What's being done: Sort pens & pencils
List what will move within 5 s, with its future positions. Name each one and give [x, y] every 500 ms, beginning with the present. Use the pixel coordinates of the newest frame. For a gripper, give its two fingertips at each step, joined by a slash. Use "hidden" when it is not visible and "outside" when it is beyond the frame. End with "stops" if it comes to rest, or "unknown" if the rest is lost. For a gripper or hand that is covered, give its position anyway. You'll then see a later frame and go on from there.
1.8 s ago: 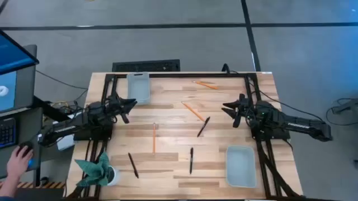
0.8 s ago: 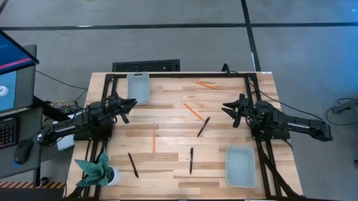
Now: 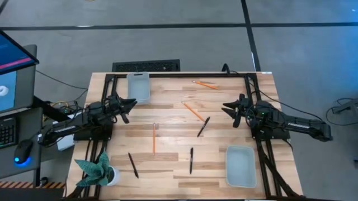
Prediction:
robot's right gripper: [221, 108]/[223, 104] [221, 108]/[223, 104] [221, 108]/[223, 104] [221, 108]/[223, 104] [221, 108]/[223, 104] [223, 104]/[224, 101] [226, 94]/[227, 90] [212, 81]/[214, 76] [206, 73]/[209, 69] [209, 75]/[212, 71] [226, 111]/[227, 106]

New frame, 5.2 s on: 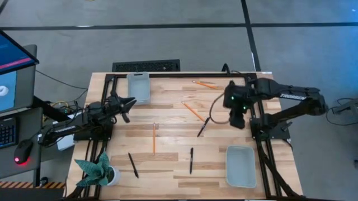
gray plastic bin: [241, 166] [241, 166] [241, 166] [241, 166] [241, 163] [241, 161] [239, 156] [225, 133] [202, 103] [183, 94] [173, 90]
robot's right gripper: [229, 120]/[230, 115] [235, 136]/[234, 130] [234, 147]/[233, 141] [232, 151]/[232, 145] [231, 151]/[230, 147] [231, 148]/[231, 147] [230, 141]/[230, 140] [218, 116]/[218, 114] [198, 86]/[198, 84] [174, 78]/[174, 77] [167, 75]/[167, 73]

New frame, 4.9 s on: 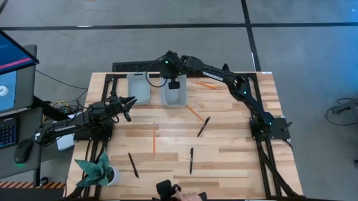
robot's right gripper: [167, 74]/[166, 73] [167, 77]/[167, 75] [165, 75]/[165, 73] [164, 75]/[164, 73] [164, 75]/[164, 73] [164, 75]/[164, 72] [166, 71]/[166, 67] [177, 70]/[178, 66] [206, 69]/[208, 65] [213, 67]/[216, 65] [222, 91]/[226, 90]

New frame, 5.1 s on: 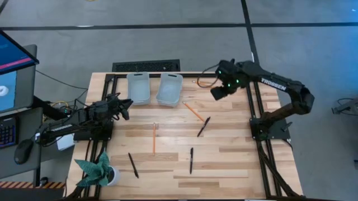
robot's right gripper: [220, 96]/[223, 95] [214, 106]/[220, 103] [208, 111]/[214, 107] [207, 100]/[212, 95] [208, 88]/[212, 82] [207, 88]/[209, 82] [207, 88]/[209, 81] [210, 88]/[212, 82] stops

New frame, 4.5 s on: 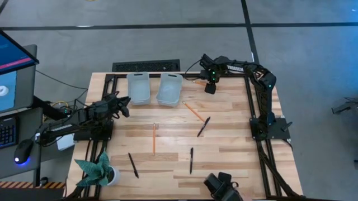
robot's right gripper: [210, 89]/[211, 82] [209, 89]/[211, 83] [210, 90]/[211, 85] [210, 89]/[211, 86] [210, 89]/[211, 88] [210, 86]/[210, 85] [207, 83]/[207, 82] [206, 82]/[207, 81] [205, 83]/[207, 81] [205, 82]/[207, 79] [203, 82]/[206, 78]

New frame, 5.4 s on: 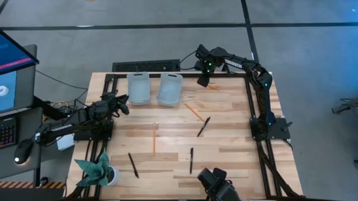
orange pencil: [206, 84] [206, 84] [206, 84] [206, 84] [206, 85] [206, 84] [204, 81] [197, 78] [177, 75] [164, 75] [167, 76]
robot's right gripper: [202, 83]/[205, 77] [206, 88]/[209, 82] [210, 90]/[213, 85] [212, 90]/[213, 87] [212, 89]/[212, 88] [212, 89]/[212, 88] [212, 88]/[212, 86] [202, 81]/[203, 80] [185, 84]/[185, 83] [167, 84]/[168, 83] [171, 85]/[172, 85]

